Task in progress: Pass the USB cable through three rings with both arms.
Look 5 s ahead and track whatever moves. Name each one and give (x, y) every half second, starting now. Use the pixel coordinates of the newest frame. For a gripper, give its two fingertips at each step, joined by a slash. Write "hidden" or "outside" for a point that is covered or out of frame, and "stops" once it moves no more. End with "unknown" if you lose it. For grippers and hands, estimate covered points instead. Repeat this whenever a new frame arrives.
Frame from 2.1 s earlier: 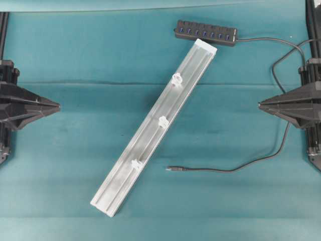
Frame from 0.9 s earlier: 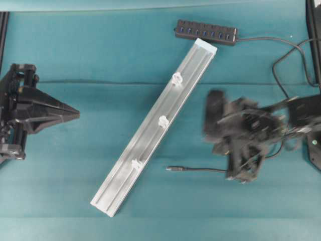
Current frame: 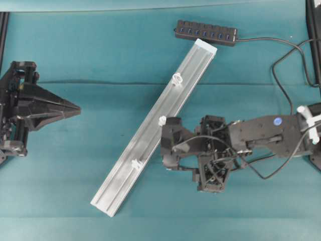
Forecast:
black USB cable: (275, 104) (275, 104) (275, 104) (275, 105) (274, 104) (276, 91) (274, 60) (278, 39) (284, 33) (286, 32) (282, 28)
robot's left gripper: (75, 108)/(75, 108) (72, 106)/(72, 106) (71, 106)/(71, 106) (71, 106)/(71, 106) (70, 106)/(70, 106) (70, 109)/(70, 109) (68, 108)/(68, 108) (66, 111)/(66, 111) (49, 104)/(49, 104) (53, 101)/(53, 101) (48, 93)/(48, 93)
robot's right gripper: (195, 178)/(196, 149) (192, 188)/(192, 160) (192, 184)/(192, 164) (191, 178)/(191, 173) (191, 177)/(191, 173) (202, 150)/(201, 145) (209, 92)/(207, 87) (214, 31)/(213, 27) (227, 12)/(226, 8) (228, 27)/(226, 23) (214, 29)/(212, 26)

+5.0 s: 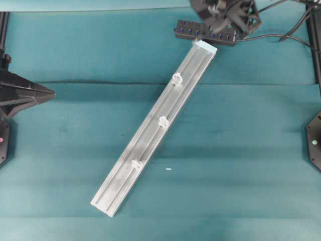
black USB cable: (282, 28) (276, 32) (272, 33) (269, 33) (268, 34) (266, 34) (264, 35) (262, 35) stops
robot's left gripper: (48, 93)/(48, 93) (39, 86)/(39, 86) (38, 85)/(38, 85) (38, 84)/(38, 84) (40, 84)/(40, 84) (41, 84)/(41, 84) (42, 84)/(41, 84) (71, 86)/(71, 87) (97, 70)/(100, 89) (142, 72)/(155, 92) (156, 83)/(172, 100)
robot's right gripper: (214, 29)/(212, 26) (210, 42)/(208, 39) (204, 48)/(201, 45) (202, 53)/(199, 50) (199, 57)/(197, 55) (196, 62)/(193, 59) (191, 67)/(189, 64) (187, 71)/(185, 69) (184, 75)/(181, 72) (184, 75)/(181, 72) (186, 77)/(184, 74)

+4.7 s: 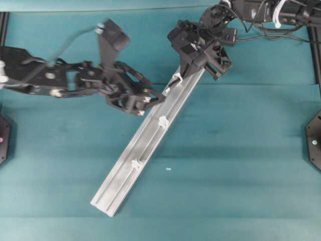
black USB cable: (260, 36) (260, 36) (260, 36) (260, 36) (260, 36) (257, 35) (246, 35) (241, 35) stops
robot's left gripper: (152, 80)/(168, 97) (162, 77)/(178, 95) (169, 79)/(185, 97) (177, 86)/(179, 89) (176, 86)/(178, 88) (170, 88)/(172, 90) (158, 92)/(160, 93) stops
robot's right gripper: (185, 76)/(182, 73) (186, 77)/(184, 74) (185, 77)/(183, 74) (186, 77)/(183, 74) (183, 75)/(180, 71) (188, 79)/(174, 55) (192, 75)/(182, 48) (180, 90)/(169, 64) (177, 91)/(165, 67) (176, 91)/(167, 73) (170, 82)/(168, 79)

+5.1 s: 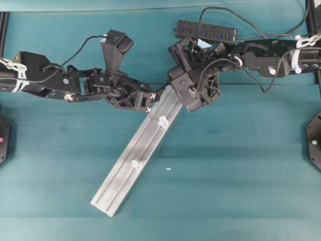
black USB cable: (241, 35) (241, 36) (241, 36) (240, 37) (239, 39) (238, 40) (237, 41) (236, 42) (234, 44) (233, 47) (233, 48)
robot's left gripper: (159, 93)/(161, 94) (156, 88)/(169, 95) (139, 87)/(158, 98) (120, 85)/(138, 99) (106, 91)/(120, 109) (101, 93)/(113, 112) (100, 92)/(112, 111) (99, 92)/(111, 111) (100, 93)/(111, 112) (103, 101)/(114, 122) (119, 108)/(131, 127)
robot's right gripper: (170, 82)/(168, 78) (170, 83)/(169, 79) (176, 85)/(174, 82) (183, 90)/(180, 87) (182, 92)/(179, 89) (181, 96)/(178, 94) (180, 97)/(178, 94) (180, 99)/(177, 96) (175, 105)/(172, 103) (168, 111)/(165, 108) (168, 115)/(165, 112)

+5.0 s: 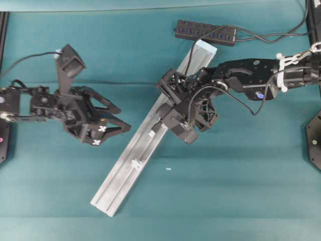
black USB cable: (233, 48) (233, 48) (233, 48) (233, 48) (233, 48) (231, 49) (229, 52) (226, 55) stops
robot's left gripper: (119, 108)/(131, 127) (137, 114)/(150, 132) (151, 118)/(165, 135) (157, 120)/(165, 128) (159, 124)/(162, 127) (156, 126)/(159, 127) (148, 130)/(150, 131) (145, 138)/(146, 139) stops
robot's right gripper: (168, 115)/(165, 112) (169, 114)/(166, 111) (168, 114)/(165, 111) (168, 114)/(166, 111) (168, 114)/(165, 111) (175, 119)/(165, 107) (174, 114)/(162, 88) (173, 125)/(161, 98) (172, 136)/(158, 109) (161, 141)/(148, 119) (153, 132)/(151, 128)

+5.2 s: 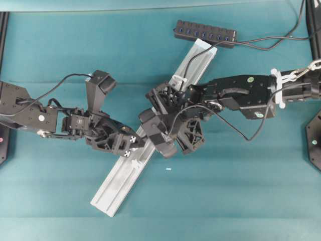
black USB cable: (226, 57) (226, 57) (225, 57) (225, 57) (225, 58) (224, 60) (223, 64) (221, 68) (219, 73) (217, 78) (217, 78)
robot's left gripper: (143, 138)/(145, 140) (145, 136)/(146, 137) (142, 132)/(153, 140) (133, 133)/(148, 145) (111, 126)/(123, 144) (92, 123)/(103, 143) (86, 120)/(94, 140) (85, 119)/(92, 139) (84, 119)/(92, 138) (89, 132)/(96, 148) (107, 158)/(113, 176)
robot's right gripper: (154, 132)/(151, 128) (155, 131)/(152, 127) (155, 133)/(153, 129) (155, 132)/(153, 129) (159, 132)/(156, 129) (159, 136)/(155, 134) (155, 140)/(152, 137) (150, 146)/(147, 143) (146, 152)/(143, 149) (141, 159)/(137, 156) (141, 157)/(138, 155)

